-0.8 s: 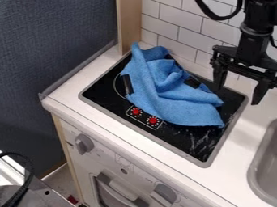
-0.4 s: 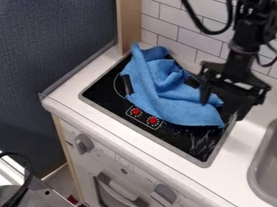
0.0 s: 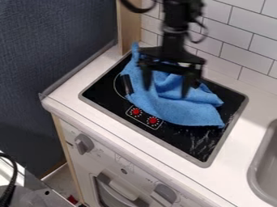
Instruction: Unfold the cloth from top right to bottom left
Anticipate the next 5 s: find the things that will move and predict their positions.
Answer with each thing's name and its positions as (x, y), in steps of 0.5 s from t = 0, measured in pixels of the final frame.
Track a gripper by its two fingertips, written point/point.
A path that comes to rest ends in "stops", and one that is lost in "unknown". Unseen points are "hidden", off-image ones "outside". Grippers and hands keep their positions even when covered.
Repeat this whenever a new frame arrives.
blue cloth: (169, 89) (169, 89) (169, 89) (169, 90) (168, 90) (162, 88) (142, 91) (123, 94) stops
black robot gripper: (147, 90)/(184, 97) (112, 84)/(147, 85) (108, 89)/(142, 88) (114, 93)/(141, 93) (117, 98)/(132, 97) (110, 92)/(118, 91) (83, 92)/(91, 91) (60, 95)/(68, 95) (56, 93)/(73, 94) (45, 80)/(79, 81) (93, 66)/(130, 70)

